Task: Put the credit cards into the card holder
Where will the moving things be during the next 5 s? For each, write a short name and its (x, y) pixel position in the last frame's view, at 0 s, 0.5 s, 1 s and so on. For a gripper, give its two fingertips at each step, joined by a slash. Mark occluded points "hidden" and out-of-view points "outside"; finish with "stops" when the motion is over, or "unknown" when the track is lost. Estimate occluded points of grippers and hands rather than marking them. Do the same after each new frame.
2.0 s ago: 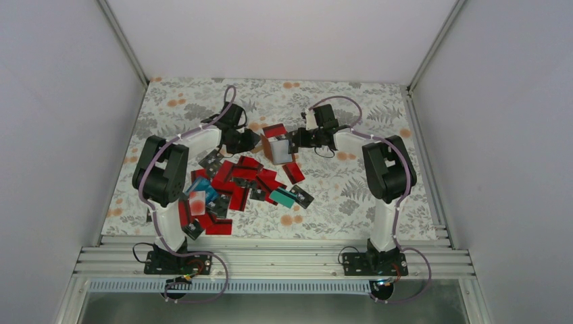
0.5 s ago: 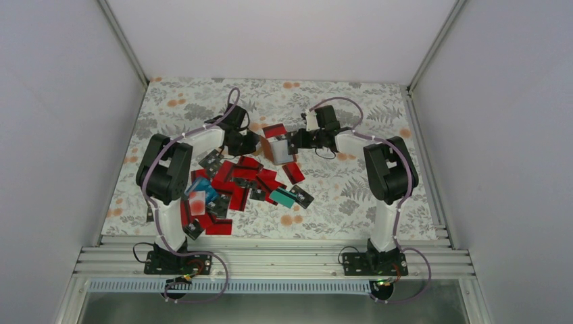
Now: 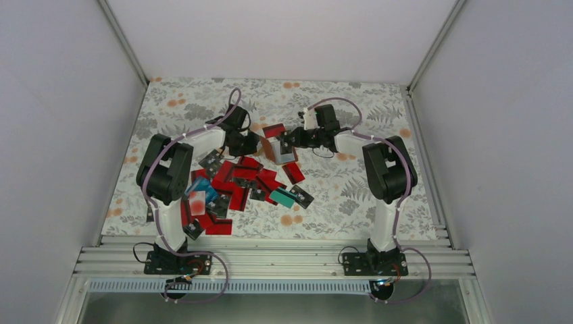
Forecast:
black credit card: (286, 143) (282, 145) (273, 149) (273, 150) (283, 146) (287, 149) (291, 153) stops
robot's left gripper: (255, 151)/(256, 151) (248, 149)/(250, 149) (247, 149)/(252, 149) (258, 135)/(270, 136) (264, 148)/(271, 149) (266, 151)/(273, 152) (267, 154)/(281, 156) (268, 154)/(281, 157) (270, 155)/(278, 157) (276, 154)/(285, 156) (280, 155)/(280, 155)
robot's right gripper: (285, 139)/(286, 139) (282, 141)/(283, 141) (268, 149)/(269, 149) (268, 150)/(269, 150) (282, 142)/(282, 142) (291, 149)/(292, 149) stops

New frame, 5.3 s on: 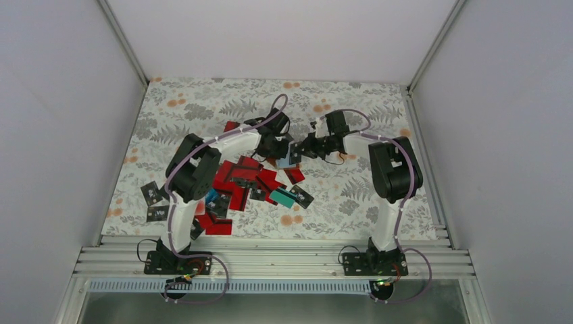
brown card holder with clear sleeves: (284, 158) (288, 161) (281, 161) (274, 160) stops
black credit card: (295, 153) (290, 151) (279, 151) (269, 152) stops
robot's left gripper: (281, 155)/(281, 155) (283, 157)/(285, 157) (279, 147)/(291, 146) (262, 145)/(275, 145) (270, 148)/(278, 148) (260, 167)/(268, 165) (261, 161)/(268, 159) (264, 158)/(270, 156) stops
robot's right gripper: (295, 150)/(296, 151) (292, 148)/(292, 148) (282, 143)/(283, 144) (268, 148)/(269, 148) (267, 153)/(268, 153) (269, 152)/(270, 152) (274, 151)/(274, 151) (271, 151)/(271, 151) (271, 151)/(271, 151) (272, 150)/(273, 151) (274, 151)/(278, 153)

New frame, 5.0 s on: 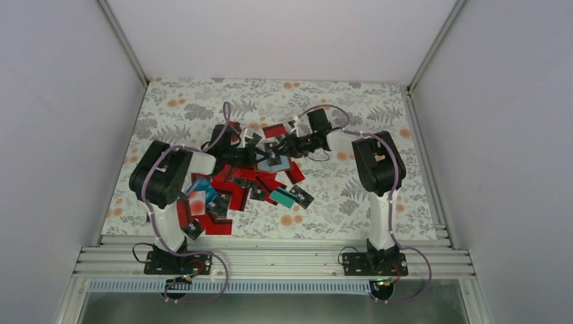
black credit card: (272, 154) (265, 155) (262, 156) (262, 157) (264, 158) (265, 161) (267, 163) (272, 164) (280, 163) (284, 163) (285, 164)
robot's left gripper: (268, 156)/(268, 156) (262, 157)/(262, 157) (258, 159)/(259, 159) (258, 158)/(258, 158) (261, 161)/(261, 160) (264, 164)/(264, 163) (266, 167)/(266, 167) (270, 166)/(270, 166) (277, 165)/(277, 165) stops
robot's right gripper: (274, 151)/(278, 153) (278, 153)/(284, 154) (281, 155)/(286, 156) (281, 155)/(285, 157) (281, 157)/(286, 158) (283, 158)/(288, 159) (284, 158)/(288, 159) (285, 159)/(290, 161) (290, 164)/(295, 166) stops

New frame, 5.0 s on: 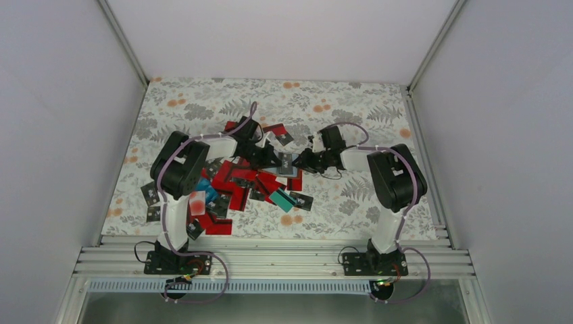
robot's left gripper: (280, 166)/(281, 165) (280, 165)/(280, 165) (282, 164)/(283, 164) (285, 164)/(286, 164) (285, 164)/(289, 163) (282, 166)/(294, 165) (273, 167)/(291, 166) (275, 156)/(280, 157) (275, 161)/(275, 161) stops

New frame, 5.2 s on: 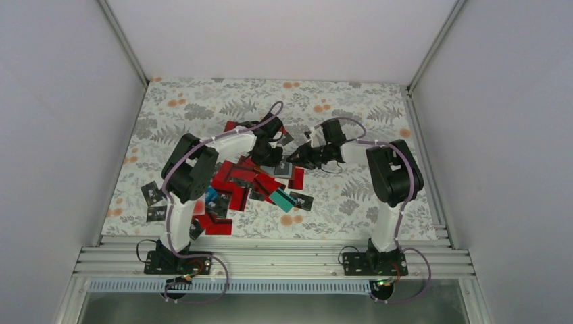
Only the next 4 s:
brown card holder with clear sleeves: (274, 167) (274, 167) (274, 167) (274, 167) (275, 167) (281, 163) (295, 155) stops
black credit card: (282, 167) (282, 167) (282, 167) (282, 167) (282, 167) (287, 163) (301, 157) (304, 157) hidden
robot's left gripper: (275, 165)/(275, 165) (275, 165)/(275, 165) (275, 165)/(275, 165) (275, 165)/(275, 165) (275, 165)/(275, 165) (273, 159)/(274, 160) (274, 152)/(276, 152) (277, 155)/(278, 155) (278, 157)/(279, 157)
robot's right gripper: (287, 160)/(292, 163) (286, 162)/(291, 165) (285, 163)/(290, 166) (286, 164)/(288, 165) (286, 164)/(287, 164) (293, 160)/(294, 160) (306, 155)/(307, 155) (306, 153)/(310, 155) (299, 150)/(304, 151)

